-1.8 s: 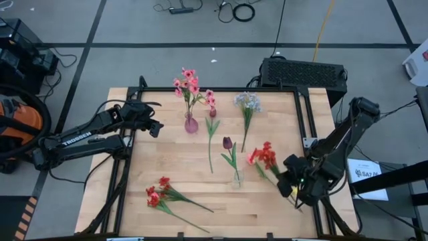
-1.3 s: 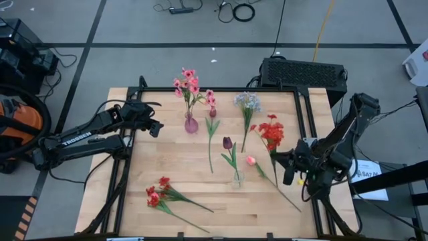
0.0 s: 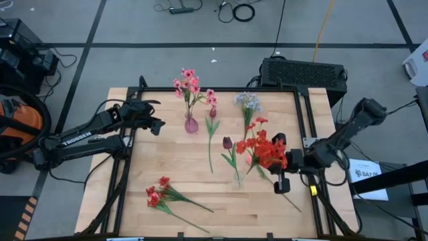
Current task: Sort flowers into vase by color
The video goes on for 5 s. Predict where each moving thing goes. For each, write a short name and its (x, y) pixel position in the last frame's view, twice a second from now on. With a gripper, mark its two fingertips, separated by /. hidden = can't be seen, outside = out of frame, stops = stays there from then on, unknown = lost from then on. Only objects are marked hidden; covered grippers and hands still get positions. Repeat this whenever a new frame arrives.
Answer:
bright red flower bunch: (264, 151) (247, 157) (239, 159) (232, 161) (229, 163) (230, 167) (232, 166) (232, 165) (229, 169) stops
robot's right gripper: (255, 159)/(255, 159) (242, 164)/(242, 163) (237, 166)/(237, 166) (234, 168)/(234, 168) (232, 171)/(232, 171) (233, 173)/(233, 172) (235, 174)/(236, 169) (238, 179)/(239, 171) (250, 179)/(251, 172) (268, 170)/(270, 168) (262, 146)/(263, 146)

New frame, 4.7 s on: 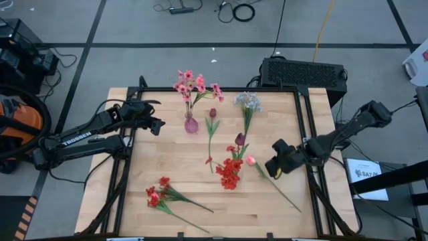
robot's left gripper: (161, 120)/(165, 123) (160, 113)/(165, 115) (167, 121)/(169, 121) (183, 142)/(183, 142) (189, 175)/(189, 175) (186, 203)/(187, 203) (171, 213)/(171, 213) (172, 211)/(173, 211) (168, 213)/(173, 213) (171, 218)/(177, 217) (172, 216)/(178, 215)
robot's right gripper: (268, 163)/(268, 163) (263, 135)/(263, 135) (266, 125)/(266, 125) stops

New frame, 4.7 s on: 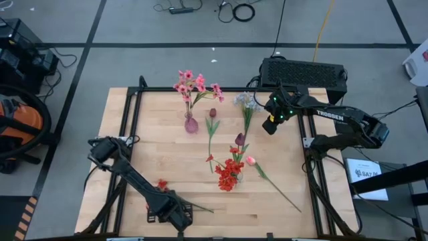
red flower bunch: (175, 197) (175, 197) (175, 197) (173, 192) (168, 182) (167, 179) (167, 179) (169, 180) (176, 180) (173, 177) (169, 174)
pink tulip: hidden hidden hidden (174, 206) hidden hidden hidden hidden (163, 187) (165, 175) (176, 156)
robot's left gripper: (171, 218)/(177, 217) (170, 214)/(176, 214) (168, 213)/(175, 213) (157, 208)/(163, 210) (152, 178)/(158, 181) (159, 186)/(165, 185) (162, 189)/(168, 188) (160, 189)/(166, 188) (162, 194)/(162, 194) (155, 184)/(155, 184) (177, 166)/(177, 166)

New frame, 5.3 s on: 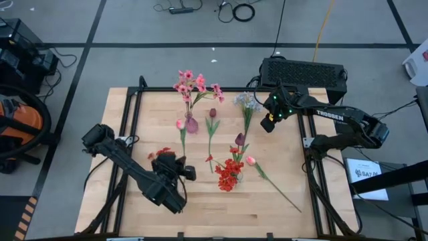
pink tulip: (183, 146) (202, 127) (170, 112) (156, 104) (136, 87) (152, 101) (145, 103) (146, 103) (155, 100) (169, 98) (179, 102)
robot's left gripper: (185, 155)/(185, 155) (191, 132)/(191, 132) (169, 118)/(169, 118) (162, 112)/(162, 112) (143, 99)/(143, 99) (151, 109)/(151, 109) (152, 111)/(152, 111) (154, 111)/(154, 111) (164, 104)/(164, 104) (180, 105)/(180, 105) (186, 108)/(186, 108)
robot's right gripper: (263, 121)/(263, 121) (263, 121)/(263, 121) (263, 121)/(263, 121) (259, 116)/(259, 116) (259, 116)/(259, 116) (257, 114)/(257, 114) stops

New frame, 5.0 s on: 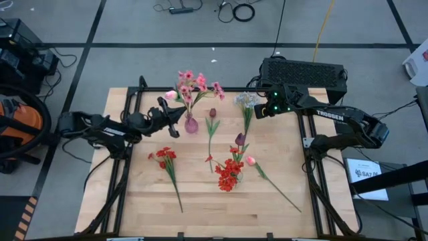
pink tulip: (179, 102) (184, 103) (189, 106) (191, 108) (192, 112) stops
robot's left gripper: (186, 108)/(186, 108) (188, 107)/(188, 107) (190, 111)/(190, 111) (191, 113)/(191, 114) (191, 113)/(192, 116) (189, 110)/(192, 116) (183, 109)/(186, 115) (180, 113)/(183, 119) (169, 118)/(174, 122) (167, 124)/(171, 128) (169, 135)/(174, 136)
robot's right gripper: (256, 112)/(256, 112) (256, 112)/(256, 112) (256, 112)/(256, 112) (256, 112)/(256, 112) (256, 112)/(256, 112) (256, 112)/(256, 112) (256, 112)/(256, 112) (259, 112)/(259, 112) (265, 116)/(265, 116) (267, 113)/(269, 112) (266, 112)/(270, 111)

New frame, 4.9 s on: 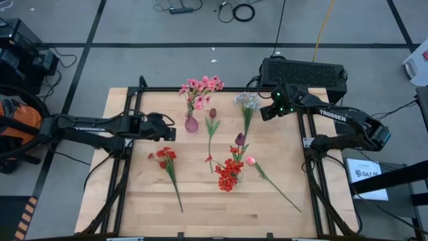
red flower bunch: (169, 174) (169, 174) (169, 174) (169, 174) (169, 174) (170, 174) (172, 173) (173, 171) (174, 173) (186, 171) (193, 166)
robot's left gripper: (168, 133)/(174, 134) (167, 138)/(172, 138) (166, 147)/(170, 146) (170, 161)/(173, 161) (166, 173)/(173, 172) (166, 174)/(174, 172) (172, 173)/(174, 173) (173, 174)/(173, 174) (174, 174)/(174, 174) (187, 177)/(187, 177) (199, 170)/(199, 171)
robot's right gripper: (266, 113)/(270, 111) (265, 112)/(269, 110) (266, 113)/(270, 111) (266, 112)/(271, 111) (267, 112)/(271, 111) (267, 113)/(271, 111) (269, 116)/(274, 114) (280, 128)/(284, 126) (283, 142)/(284, 139) (274, 153)/(274, 153) (274, 168)/(274, 168)

